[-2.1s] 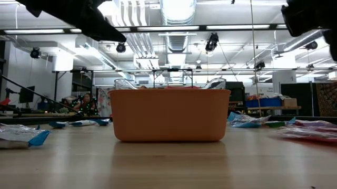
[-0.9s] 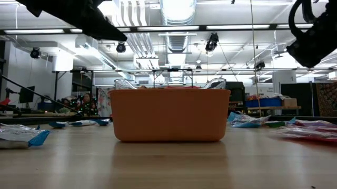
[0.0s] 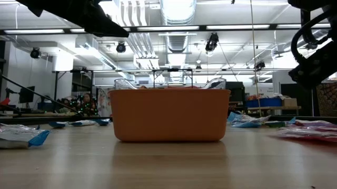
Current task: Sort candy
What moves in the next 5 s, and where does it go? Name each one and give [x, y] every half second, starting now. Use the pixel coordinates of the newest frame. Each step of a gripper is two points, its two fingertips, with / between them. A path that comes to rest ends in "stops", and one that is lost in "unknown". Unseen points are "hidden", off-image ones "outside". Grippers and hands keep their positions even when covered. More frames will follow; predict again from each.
red candy packet: hidden hidden [323, 87] [252, 51] [214, 53] [183, 55] hidden hidden hidden hidden hidden
robot's left gripper: [127, 35]/[126, 34] [128, 34]/[127, 33] [128, 33]/[127, 32] [128, 32]/[128, 31] [125, 32]/[124, 30] [105, 49]/[105, 46] [77, 79]/[78, 77] [59, 94]/[61, 92] [51, 107]/[59, 107] [57, 119]/[66, 121] [52, 125]/[59, 129]
robot's right gripper: outside outside outside [247, 47]/[247, 47] [196, 40]/[196, 40] [180, 60]/[180, 60] [180, 85]/[180, 85] [178, 85]/[179, 84] [177, 78]/[180, 77] stops

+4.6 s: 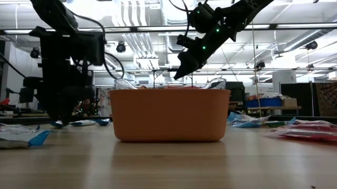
white and blue Hershey's bar: [60, 124] [59, 117] [59, 110] [98, 78] [91, 53] [127, 58] [163, 63] hidden hidden hidden hidden
robot's left gripper: [54, 121]/[64, 125] [54, 126]/[58, 128] [62, 112]/[62, 112] [100, 78]/[100, 78] [95, 51]/[95, 51] [148, 41]/[148, 41] [168, 63]/[167, 61] [143, 74]/[138, 69] [97, 60]/[93, 56] [101, 52]/[98, 49] [104, 54]/[101, 52]
robot's right gripper: [175, 78]/[178, 76] [175, 77]/[178, 76] [176, 66]/[179, 65] [185, 42]/[186, 43] [204, 32]/[203, 36] [201, 25]/[200, 30] [201, 17]/[199, 23] [201, 14]/[200, 23] [219, 41]/[220, 47] [257, 73]/[262, 74] [260, 91]/[269, 91]

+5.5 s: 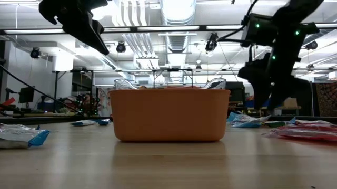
blue, silver and green candy packet: [251, 122] [250, 122] [248, 120] [251, 107] [249, 119] [249, 121] [249, 121] [249, 121] [248, 121] [245, 109] [227, 91]
robot's left gripper: [106, 53]/[104, 52] [107, 52]/[105, 51] [108, 52]/[106, 51] [109, 51]/[107, 50] [108, 54]/[106, 52] [103, 65]/[100, 64] [103, 65]/[101, 64] [105, 64]/[102, 63] [105, 63]/[102, 62] [105, 63]/[103, 62] [107, 61]/[105, 60]
robot's right gripper: [257, 110]/[268, 111] [254, 118]/[264, 121] [256, 115]/[256, 115] [245, 84]/[245, 84] [236, 73]/[236, 73] [252, 102]/[252, 102] [250, 115]/[257, 114] [243, 120]/[255, 118] [244, 126]/[251, 125] [249, 116]/[249, 116] [233, 76]/[233, 76]

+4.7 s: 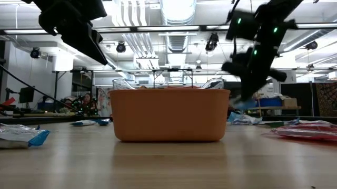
blue, silver and green candy packet: [244, 103] [216, 83] [197, 82] hidden hidden hidden hidden hidden hidden hidden hidden
white and blue Hershey's bar: [84, 123] [84, 123] [84, 123] [84, 123] [84, 123] [84, 123] [84, 123] [84, 123] [85, 120] [89, 109] [95, 96]
robot's left gripper: [106, 63]/[103, 62] [107, 61]/[105, 60] [105, 63]/[103, 62] [101, 66]/[100, 65] [92, 81]/[93, 81] [87, 105]/[89, 105] [82, 119]/[90, 121] [82, 126]/[88, 128] [85, 122]/[87, 123] [92, 109]/[93, 109] [98, 94]/[98, 94]
robot's right gripper: [244, 99]/[244, 99] [219, 68]/[219, 68] [200, 75]/[202, 76] [198, 63]/[206, 69] [198, 59]/[207, 66] [198, 60]/[207, 67] [198, 60]/[207, 67] [199, 61]/[207, 67] [228, 53]/[231, 62] [249, 48]/[247, 57] [250, 60]/[249, 68]

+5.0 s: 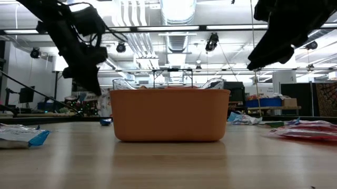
white and blue Hershey's bar: [95, 96] [108, 72] [123, 47] [133, 48] [143, 49] [151, 49] hidden hidden hidden hidden hidden
robot's left gripper: [98, 94]/[98, 94] [115, 67]/[115, 66] [127, 42]/[126, 40] [142, 36]/[141, 33] [154, 43]/[153, 40] [158, 46]/[157, 43] [164, 66]/[163, 64] [162, 73]/[159, 63] [148, 48]/[140, 35] [126, 25]/[117, 15] [116, 25]/[110, 18]
robot's right gripper: [250, 60]/[249, 68] [252, 69]/[250, 78] [265, 62]/[259, 74] [279, 34]/[269, 51] [280, 34]/[269, 51] [280, 34]/[269, 51] [278, 31]/[268, 49] [278, 31]/[268, 49] [250, 39]/[253, 55] [239, 58]/[247, 68] [247, 76]/[258, 82]

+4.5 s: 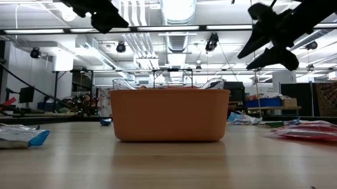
robot's left gripper: [126, 25]/[117, 15] [116, 25]/[110, 18] [119, 25]/[113, 17] [121, 30]/[115, 23] [125, 38]/[120, 32] [125, 38]/[120, 32] [126, 38]/[122, 31] [124, 41]/[120, 34] [116, 52]/[112, 46] [117, 64]/[112, 60] [119, 72]/[114, 70]
robot's right gripper: [239, 58]/[247, 68] [247, 76]/[258, 82] [242, 95]/[253, 98] [251, 118]/[263, 118] [253, 124]/[259, 124] [250, 112]/[250, 112] [243, 91]/[243, 91] [242, 91]/[243, 91] [241, 102]/[252, 102] [242, 114]/[257, 113] [242, 123]/[255, 123]

